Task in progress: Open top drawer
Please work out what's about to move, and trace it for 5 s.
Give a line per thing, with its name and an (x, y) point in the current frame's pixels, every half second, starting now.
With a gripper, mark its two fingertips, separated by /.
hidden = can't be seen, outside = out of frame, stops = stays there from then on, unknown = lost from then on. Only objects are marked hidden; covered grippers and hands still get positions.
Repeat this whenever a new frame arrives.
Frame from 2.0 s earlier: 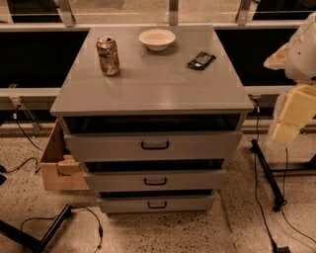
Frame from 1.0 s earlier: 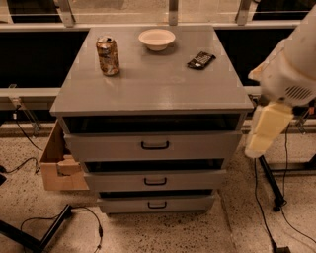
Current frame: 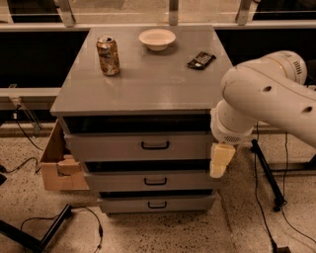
grey drawer with black handle: (154, 140) (154, 140) (154, 140) (154, 140) (154, 140) (154, 142) (154, 147) stops
robot gripper with yellow fingers: (216, 176)/(213, 166) (210, 177)/(207, 167) (206, 176)/(203, 165) (203, 175)/(200, 164) (199, 170)/(197, 162) (197, 163)/(196, 158) (198, 158)/(197, 156) (199, 162)/(198, 159) (199, 161)/(198, 158) (201, 169)/(199, 163) (204, 177)/(201, 168)

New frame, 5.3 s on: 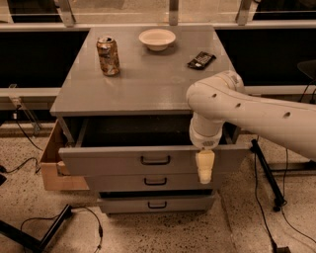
grey drawer with black handle: (154, 147) (154, 150) (155, 156) (154, 160) (154, 156) (154, 154) (154, 154) (154, 158) (154, 169) (154, 179) (154, 180)
robot gripper with yellow fingers: (205, 183)/(202, 171) (205, 191)/(202, 180) (203, 191)/(201, 183) (203, 191)/(201, 185) (207, 200)/(204, 190) (210, 206)/(205, 193) (210, 207)/(205, 194) (205, 209)/(203, 198) (206, 217)/(203, 205) (211, 226)/(206, 211) (214, 226)/(209, 212)

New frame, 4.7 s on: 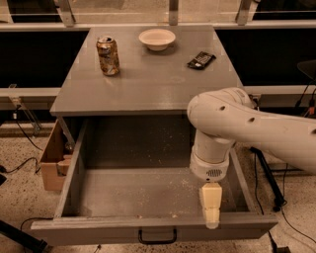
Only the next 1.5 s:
robot gripper with yellow fingers: (212, 227)/(207, 213) (222, 220)/(217, 207) (251, 200)/(244, 188) (271, 185)/(264, 173)

